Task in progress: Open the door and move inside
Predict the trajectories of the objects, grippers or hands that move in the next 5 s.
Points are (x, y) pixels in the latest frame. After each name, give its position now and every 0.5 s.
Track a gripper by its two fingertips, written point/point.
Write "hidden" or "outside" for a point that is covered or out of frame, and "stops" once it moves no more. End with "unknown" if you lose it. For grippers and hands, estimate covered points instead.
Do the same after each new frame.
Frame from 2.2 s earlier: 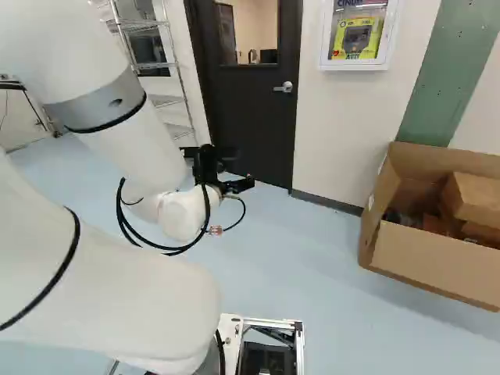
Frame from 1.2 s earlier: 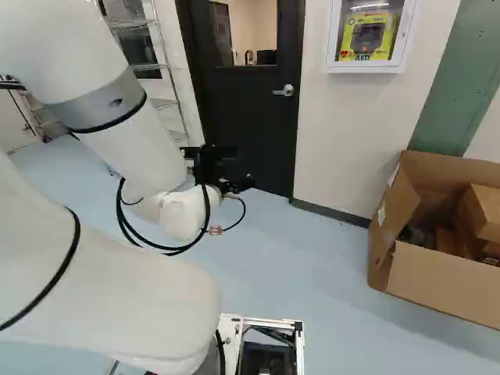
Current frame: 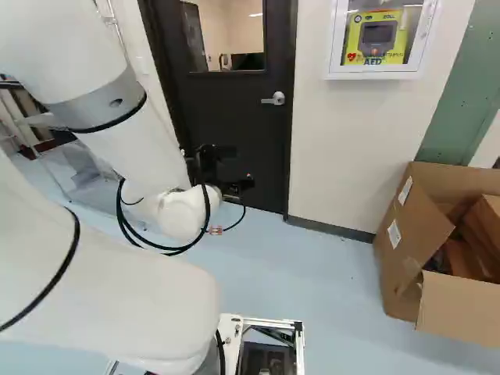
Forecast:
dark door with window and silver handle: (227, 103) (209, 107) (211, 111) (216, 116) (223, 120) (215, 123) (203, 123) stops
black robot gripper: (212, 173)/(249, 177) (212, 173)/(249, 177) (212, 173)/(249, 177) (212, 173)/(249, 177) (212, 173)/(249, 177) (212, 173)/(249, 177) (212, 173)/(249, 177) (213, 171)/(250, 174) (216, 159)/(252, 162) (219, 147)/(255, 150) (222, 135)/(257, 137)

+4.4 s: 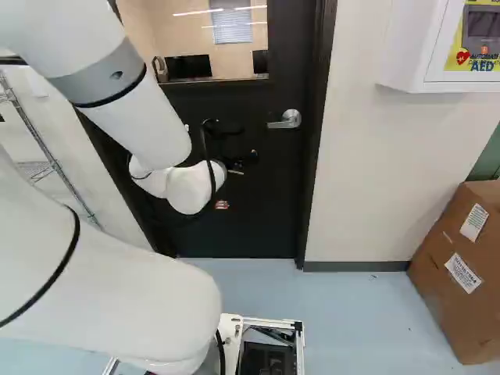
black robot gripper: (219, 149)/(255, 152) (221, 137)/(257, 140) (224, 125)/(259, 128) (227, 114)/(262, 116) (231, 106)/(264, 109) (236, 102)/(268, 105) (240, 106)/(271, 109) (243, 114)/(273, 118) (247, 123)/(275, 126) (255, 129)/(281, 134) (260, 135)/(284, 141)

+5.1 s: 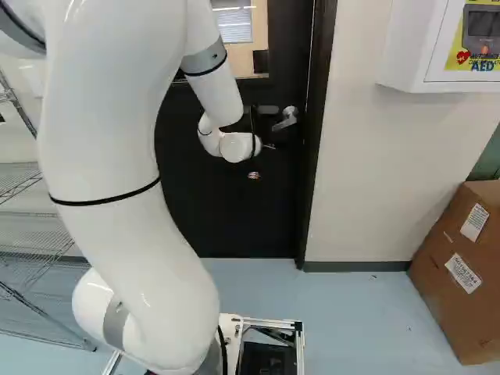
dark door with window and silver handle: (203, 123) (203, 123) (203, 123) (203, 122) (202, 121) (201, 120) (200, 119) (198, 117) (196, 116) (195, 116) (192, 115)
black robot gripper: (260, 137)/(284, 142) (261, 138)/(285, 144) (261, 139)/(285, 145) (260, 139)/(284, 146) (259, 138)/(282, 145) (257, 136)/(279, 143) (255, 134)/(276, 141) (252, 131)/(272, 138) (248, 131)/(269, 138) (243, 130)/(264, 134) (238, 128)/(258, 130)

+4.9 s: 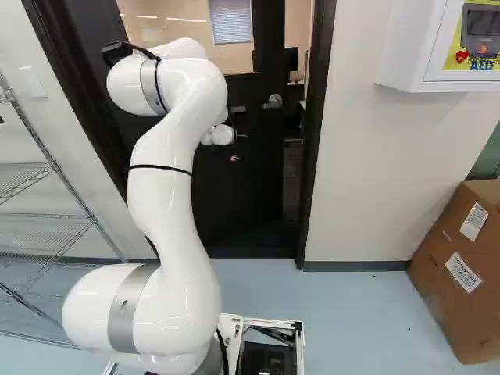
dark door with window and silver handle: (193, 115) (188, 113) (185, 112) stops
black robot gripper: (238, 128)/(259, 130) (235, 128)/(255, 130) (235, 128)/(255, 130) (234, 129)/(255, 130) (233, 129)/(255, 131) (232, 131)/(255, 133) (231, 133)/(255, 135) (228, 136)/(255, 137) (225, 140)/(254, 141) (223, 142)/(254, 144) (222, 144)/(254, 145)

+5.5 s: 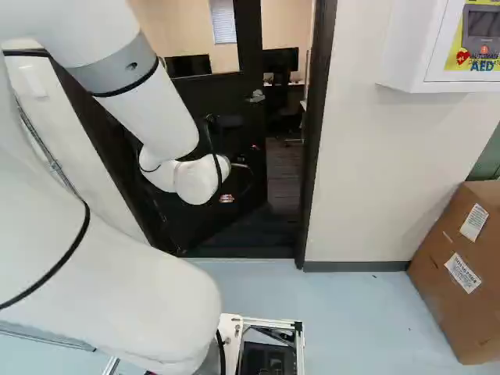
dark door with window and silver handle: (184, 111) (183, 111) (182, 113) (181, 116) (180, 119) (177, 123) (175, 128) (172, 132) (170, 137) (168, 141) (168, 141)

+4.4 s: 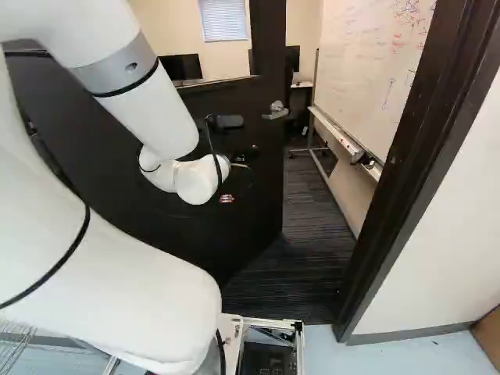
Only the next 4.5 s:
dark door with window and silver handle: (168, 141) (168, 141) (168, 141) (165, 139) (159, 138) (153, 136) (147, 135) (140, 134) (134, 133) (128, 133)
black robot gripper: (221, 145)/(255, 147) (220, 144)/(253, 145) (218, 142)/(249, 142) (215, 140)/(244, 140) (210, 137)/(238, 135) (206, 135)/(232, 132) (200, 133)/(225, 129) (194, 131)/(218, 126) (187, 129)/(210, 125) (180, 129)/(202, 124)

